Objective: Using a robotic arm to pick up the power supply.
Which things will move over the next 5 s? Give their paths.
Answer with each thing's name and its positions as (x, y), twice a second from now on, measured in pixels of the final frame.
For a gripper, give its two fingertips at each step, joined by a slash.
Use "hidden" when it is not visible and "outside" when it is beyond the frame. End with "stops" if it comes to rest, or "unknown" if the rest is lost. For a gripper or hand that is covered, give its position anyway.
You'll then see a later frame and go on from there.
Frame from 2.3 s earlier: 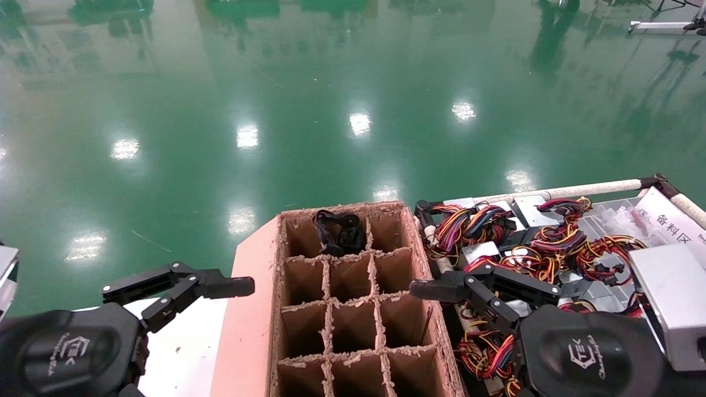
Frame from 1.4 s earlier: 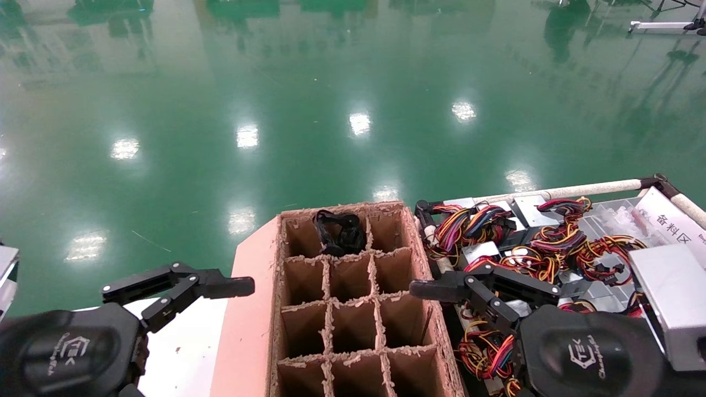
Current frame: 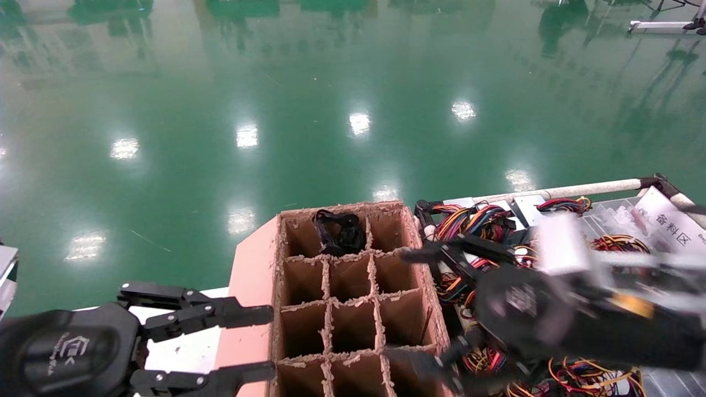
grey power supply with black cables: (343, 243) (343, 243) (343, 243) (343, 243) (343, 243) (343, 243) (341, 243) (343, 238) (347, 218) (354, 185) (400, 149)
left gripper: (272, 314)/(274, 371) (272, 326)/(274, 358) (272, 335)/(274, 347) (272, 335)/(274, 347) (272, 335)/(274, 347) (272, 335)/(274, 347) (272, 335)/(274, 347) (273, 333)/(274, 350) (272, 317)/(273, 367) (264, 297)/(260, 393) (253, 287)/(224, 396)
right gripper: (402, 256)/(385, 353) (362, 234)/(349, 283) (327, 216)/(317, 229) (317, 219)/(302, 243) (322, 226)/(302, 263) (328, 236)/(314, 255) (327, 239)/(323, 246) (333, 224)/(330, 229) (341, 178)/(337, 184) (352, 98)/(347, 105) (406, 20)/(400, 29)

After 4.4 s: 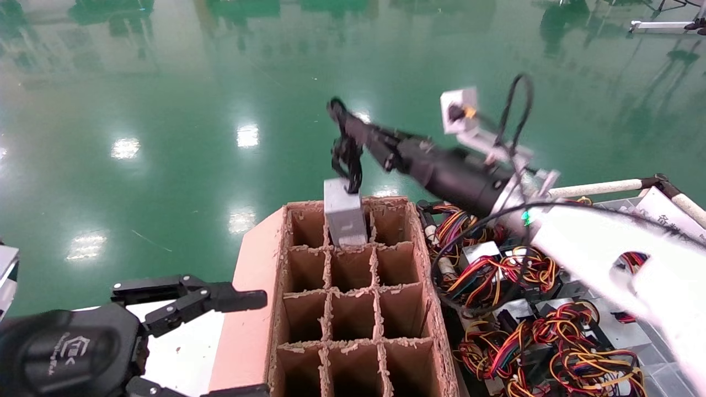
grey power supply with black cables: (345, 192) (391, 156) (487, 166) (635, 232) (672, 253) hidden hidden hidden (693, 361) (682, 359) (672, 347)
left gripper: (266, 299)/(267, 393) (255, 289)/(231, 396) (253, 286)/(224, 396) stops
right gripper: (341, 114)/(336, 120) (395, 35)/(390, 44) (543, 19)/(536, 30) outside outside outside outside outside outside outside outside

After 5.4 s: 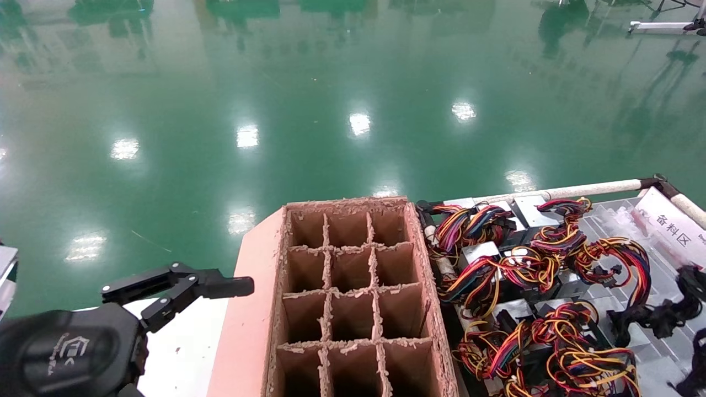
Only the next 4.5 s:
grey power supply with black cables: (669, 354) (675, 373) (683, 379) (680, 363) (676, 344) (666, 342) (666, 363) (662, 361) (655, 354) (654, 354)

